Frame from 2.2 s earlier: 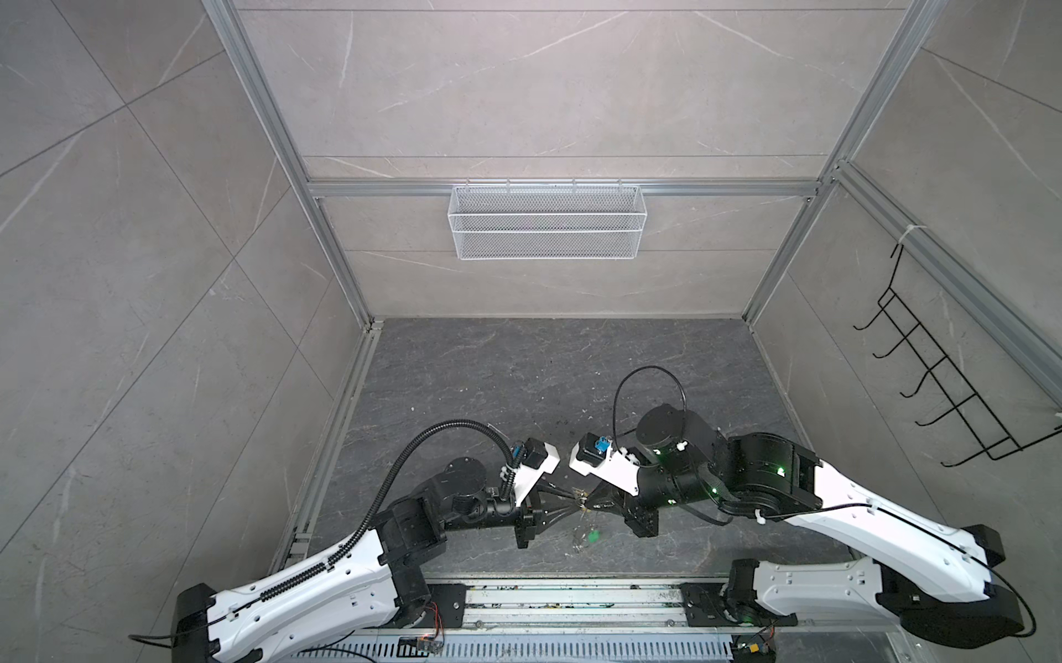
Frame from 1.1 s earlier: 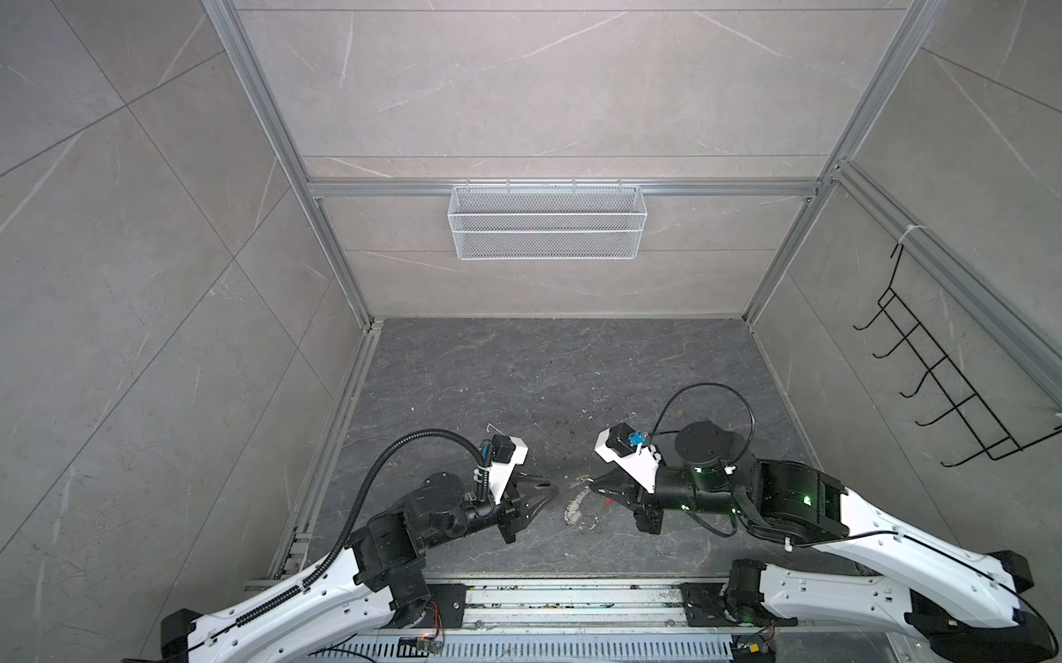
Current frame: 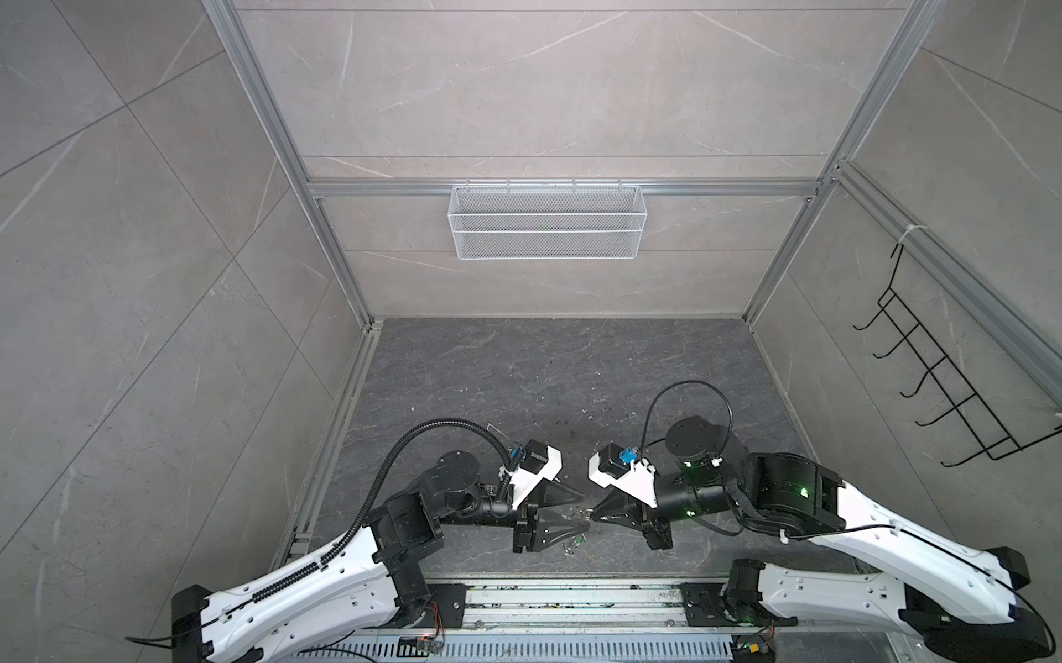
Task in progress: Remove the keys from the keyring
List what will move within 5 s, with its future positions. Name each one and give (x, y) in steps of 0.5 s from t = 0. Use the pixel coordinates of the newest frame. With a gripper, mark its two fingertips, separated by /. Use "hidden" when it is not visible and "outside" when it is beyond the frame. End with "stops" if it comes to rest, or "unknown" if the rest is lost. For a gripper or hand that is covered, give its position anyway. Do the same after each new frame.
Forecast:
metal keyring with red grip: (581, 532) (581, 531) (581, 530) (582, 530) (582, 530) (582, 527) (582, 515) (582, 510) (585, 512) (588, 525) (586, 536)
key with yellow tag: (584, 514) (585, 512) (586, 510) (587, 508) (587, 506) (581, 499) (574, 491) (572, 485) (576, 490) (586, 508) (588, 522)
robot's left gripper: (584, 499)/(587, 526) (580, 496)/(584, 517) (570, 481)/(578, 501) (573, 496)/(583, 522) (576, 495)/(586, 521) (582, 493)/(586, 502) (579, 496)/(579, 497) (575, 490)/(576, 491) (562, 479)/(572, 496) (563, 488)/(572, 515) (581, 499)/(587, 532)
robot's right gripper: (592, 516)/(593, 516) (594, 511)/(594, 511) (594, 509)/(594, 509) (596, 508)/(596, 508) (595, 507)/(595, 507) (593, 507)/(593, 507) (591, 498)/(591, 498) (589, 487)/(589, 487) (593, 490)/(593, 489) (599, 512)/(599, 512) (598, 520)/(598, 519)

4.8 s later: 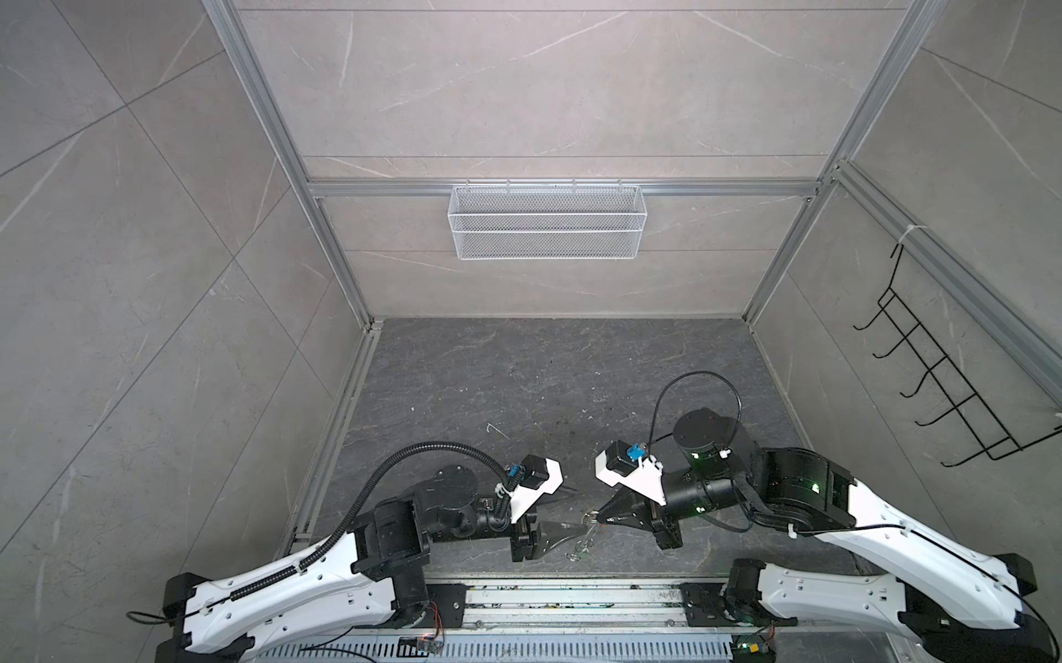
metal keyring with red grip: (586, 535) (587, 536) (587, 537) (589, 533) (583, 496) (578, 469) (574, 466) (573, 469) (571, 479) stops
key with green tag: (579, 547) (586, 548) (593, 550) (595, 549) (587, 514) (579, 489) (576, 486) (571, 487) (569, 496) stops
key with yellow tag: (589, 519) (588, 526) (586, 534) (590, 528) (584, 492) (578, 467) (574, 467) (571, 472) (571, 481) stops
robot's left gripper: (578, 496)/(585, 529) (586, 506)/(590, 534) (590, 518)/(591, 528) (590, 512)/(590, 513) (581, 470)/(582, 470) (577, 449)/(577, 450) (575, 452)/(575, 452) (572, 457)/(572, 457) (571, 464)/(572, 465) stops
robot's right gripper: (598, 518)/(598, 518) (597, 520)/(597, 519) (596, 518)/(596, 518) (595, 513)/(595, 513) (592, 488)/(601, 457) (571, 466)/(598, 428) (592, 440)/(623, 411) (585, 458)/(601, 428) (584, 464)/(589, 440) (576, 471)/(577, 456) (578, 471)/(578, 460)

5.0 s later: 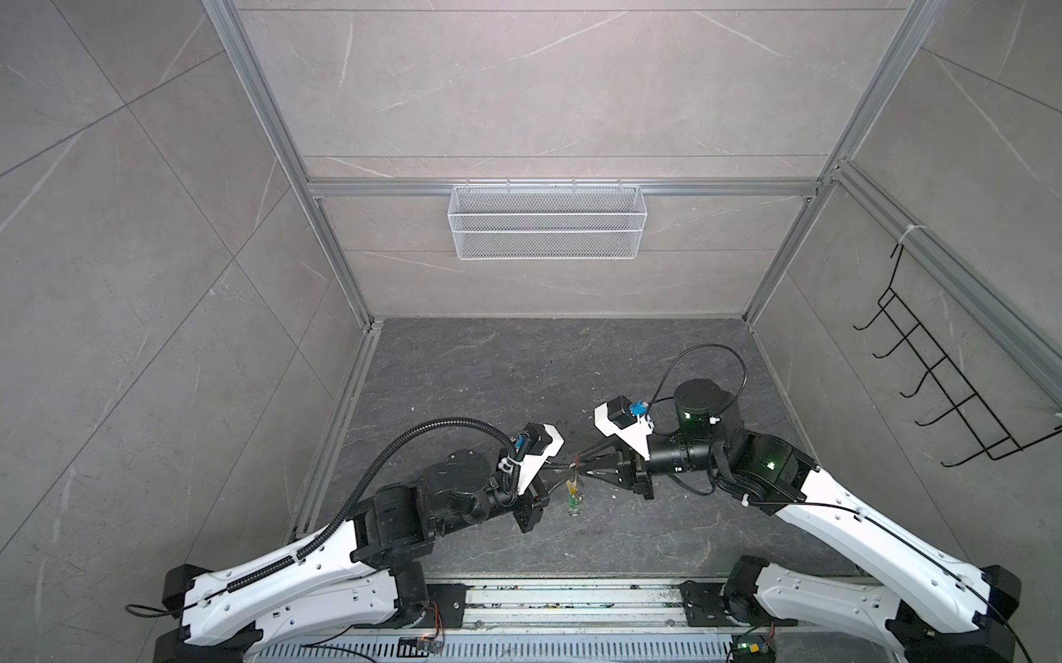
metal keyring with red grip: (573, 486) (573, 489) (573, 492) (586, 497) (584, 496) (582, 491) (579, 486) (587, 466) (600, 464) stops
key with green tag: (574, 502) (574, 506) (573, 511) (592, 515) (579, 510) hidden hidden (600, 479) (594, 482) (597, 494) (577, 487)
key with yellow tag: (571, 486) (571, 486) (561, 466) (574, 471) (572, 471) hidden hidden hidden hidden hidden (531, 472)
robot's left gripper: (572, 471)/(572, 471) (572, 473)/(572, 473) (559, 458)/(571, 475) (552, 457)/(568, 479) (568, 461)/(580, 482) (575, 467)/(578, 471) (580, 477)/(581, 478) (586, 478)/(587, 479) (555, 460)/(556, 461) (525, 470)/(526, 470) (515, 467)/(532, 464)
robot's right gripper: (578, 471)/(578, 460) (576, 469)/(576, 469) (577, 469)/(577, 469) (584, 469)/(584, 469) (584, 471)/(584, 470) (584, 470)/(584, 470) (581, 461)/(581, 461) (578, 444)/(578, 444) (603, 430)/(603, 429) (606, 438)/(607, 437) (608, 438)/(608, 438)

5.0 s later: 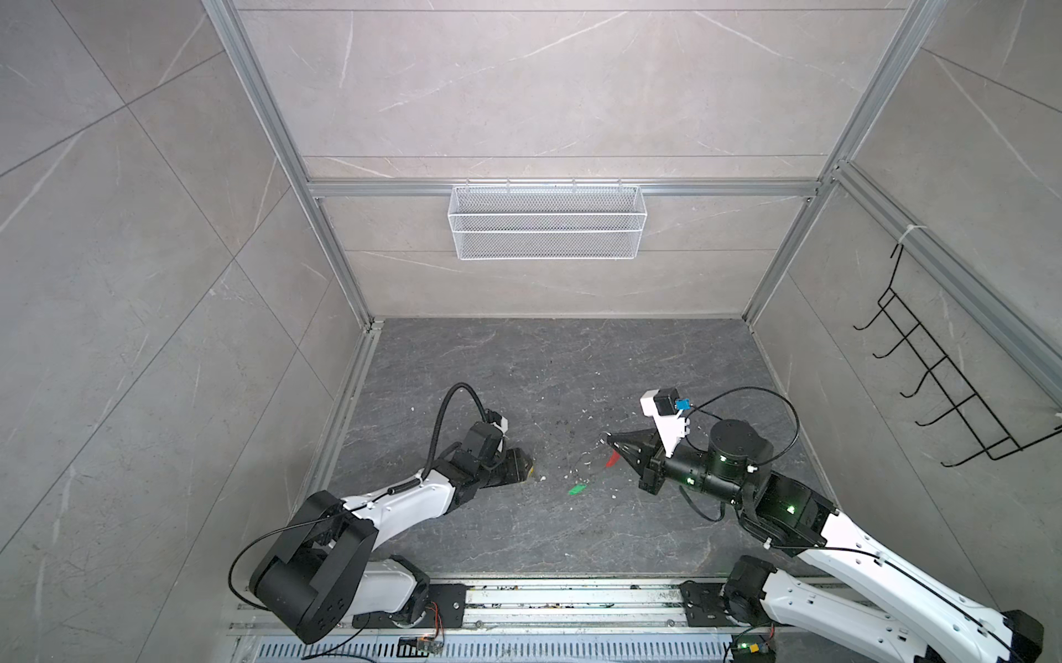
metal keyring with red grip: (599, 461) (607, 454) (603, 451) (596, 456) (592, 454) (582, 448) (574, 438) (569, 427) (568, 430) stops
key with green tag: (577, 487) (621, 462) (614, 473) (590, 488) (585, 487) hidden hidden hidden (588, 463) (580, 465) (580, 474)
robot's left gripper: (515, 467)/(532, 464) (519, 429)/(538, 433) (564, 455)/(583, 477) (568, 444)/(587, 464) (577, 453)/(580, 456) (575, 453)/(575, 454) (562, 440)/(562, 440) (555, 434)/(555, 434) (555, 436)/(556, 436) (557, 437)/(558, 438) (549, 433)/(555, 436)
robot's right gripper: (608, 438)/(608, 438) (606, 438)/(606, 438) (601, 433)/(602, 433) (596, 436)/(597, 436) (594, 436)/(594, 436) (597, 438)/(605, 429) (607, 454)/(618, 440) (588, 468)/(598, 452) (582, 464)/(589, 453) (582, 458)/(582, 458) (589, 459)/(589, 458)

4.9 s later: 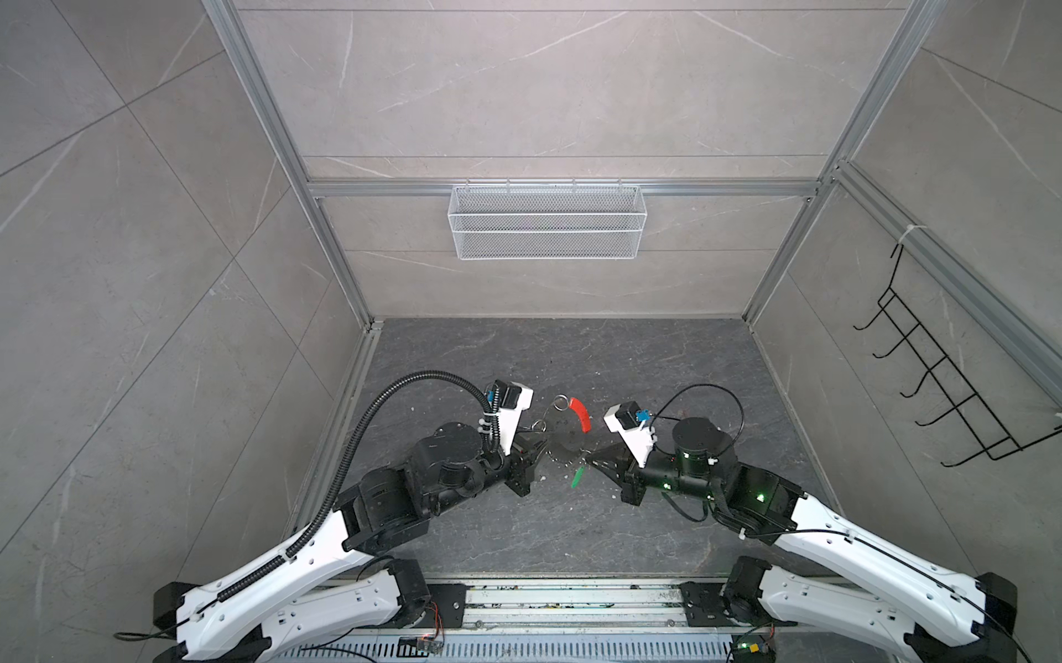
metal keyring with red grip: (568, 429) (564, 477) (567, 487) (569, 494) (570, 492) (563, 462) (566, 450) stops
key with green tag: (577, 474) (599, 476) (597, 481) (594, 492) (590, 484) (573, 463) (577, 451) (577, 452) (582, 458) hidden hidden
robot's left gripper: (553, 435)/(554, 435) (509, 433)/(531, 443) (550, 452)/(564, 466) (569, 461)/(579, 475) (561, 458)/(573, 475) (565, 468)/(577, 484) (576, 490)/(590, 510) (553, 457)/(572, 473) (537, 444)/(559, 462) (506, 444)/(532, 454) (513, 443)/(529, 442)
robot's right gripper: (587, 458)/(587, 458) (595, 464)/(595, 464) (596, 471)/(596, 471) (593, 477)/(593, 477) (594, 474)/(594, 474) (578, 456)/(578, 456) (585, 435)/(585, 435) (586, 438)/(586, 438) (590, 442)/(590, 442) (597, 446)/(597, 445) (599, 454)/(599, 454)

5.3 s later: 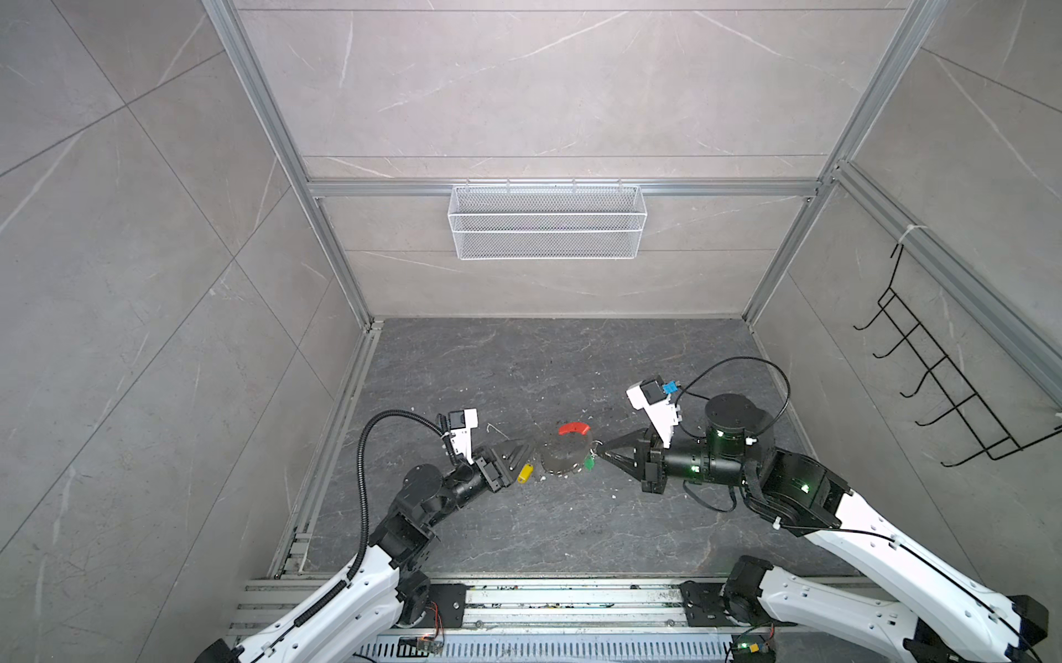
metal keyring with red grip: (566, 449) (562, 446) (558, 441) (555, 451) (553, 462) (553, 467) (554, 469) (557, 471) (556, 475) stops
key with green tag: (591, 461) (589, 464) (586, 457) (587, 465) (589, 473) (593, 475) (596, 479) (596, 486) (598, 493) stops
robot's left gripper: (523, 442)/(534, 442) (536, 441)/(542, 439) (538, 434)/(539, 432) (534, 437)/(534, 437) (532, 437)/(532, 437) (533, 437)/(533, 437) (537, 443)/(537, 443) (539, 442)/(539, 443) stops
robot's right gripper: (598, 450)/(598, 450) (596, 444)/(596, 444) (590, 441)/(590, 440) (590, 448)/(590, 448) (593, 451)/(593, 451) (596, 455)/(596, 455) (600, 464)/(600, 464) (600, 472)/(600, 471) (602, 481)/(602, 481) stops

